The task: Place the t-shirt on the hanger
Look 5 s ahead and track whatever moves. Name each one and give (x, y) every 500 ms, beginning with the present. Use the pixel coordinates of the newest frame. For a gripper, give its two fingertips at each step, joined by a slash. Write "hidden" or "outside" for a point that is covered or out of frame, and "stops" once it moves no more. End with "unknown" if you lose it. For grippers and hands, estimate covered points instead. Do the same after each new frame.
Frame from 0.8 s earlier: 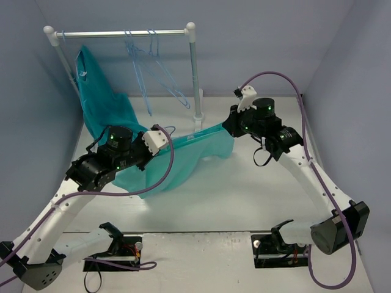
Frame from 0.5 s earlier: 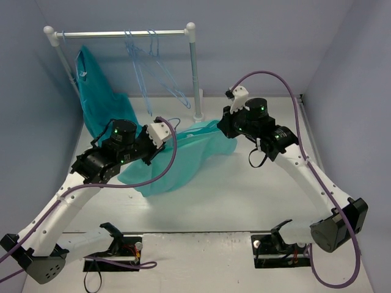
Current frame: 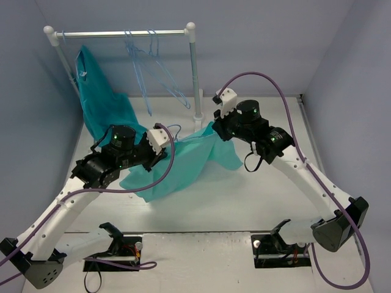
light teal t-shirt: (180, 161) (181, 162) (180, 171) (182, 171) (182, 169) (182, 168) (186, 167) (188, 165) (188, 152) (186, 135) (183, 133)
light blue wire hanger: (183, 142) (184, 143) (180, 150) (180, 150) (182, 150) (179, 146) (176, 141) (177, 139) (179, 121) (179, 98) (180, 91)
robot's left gripper: (167, 154)/(167, 154) (172, 153)/(172, 153) (171, 159)/(171, 159) (172, 158)/(172, 158) (173, 157)/(173, 157) (171, 154)/(171, 154) (155, 145)/(159, 152) (146, 143)/(150, 148) (122, 137)/(127, 141) (83, 118)/(97, 120) (63, 118)/(79, 119)
robot's right gripper: (213, 126)/(213, 126) (202, 129)/(203, 129) (200, 142)/(208, 132) (216, 139)/(227, 126) (212, 149)/(217, 138) (214, 150)/(214, 148) (217, 148)/(217, 148) (218, 147)/(218, 147) (222, 138)/(222, 137) (225, 110)/(225, 110) (233, 88)/(233, 88)

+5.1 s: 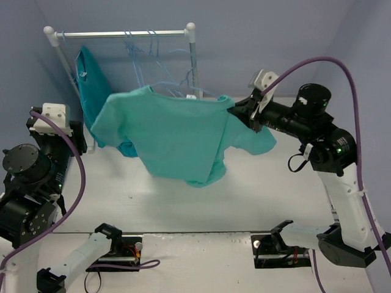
light teal t-shirt: (182, 133) (187, 149) (184, 152) (205, 161) (205, 136) (204, 115) (200, 104) (191, 103) (192, 107) stops
light blue wire hanger: (180, 89) (178, 110) (177, 115) (209, 125) (202, 96) (196, 70) (189, 50) (180, 54) (181, 62) stops
robot's left gripper: (67, 119)/(82, 121) (73, 124)/(91, 125) (71, 129)/(96, 130) (78, 133)/(103, 134) (95, 155)/(116, 157) (94, 162)/(118, 162) (92, 162)/(116, 162) (91, 162)/(116, 162) (92, 162)/(116, 162) (90, 163)/(115, 163) (86, 168)/(111, 166)
robot's right gripper: (228, 106)/(228, 106) (217, 126)/(217, 126) (209, 141)/(209, 140) (238, 144)/(238, 144) (243, 105)/(244, 105) (221, 91)/(222, 91) (216, 70)/(216, 70) (203, 77)/(203, 77) (194, 92)/(213, 85) (249, 109)/(276, 105) (268, 141)/(295, 139)

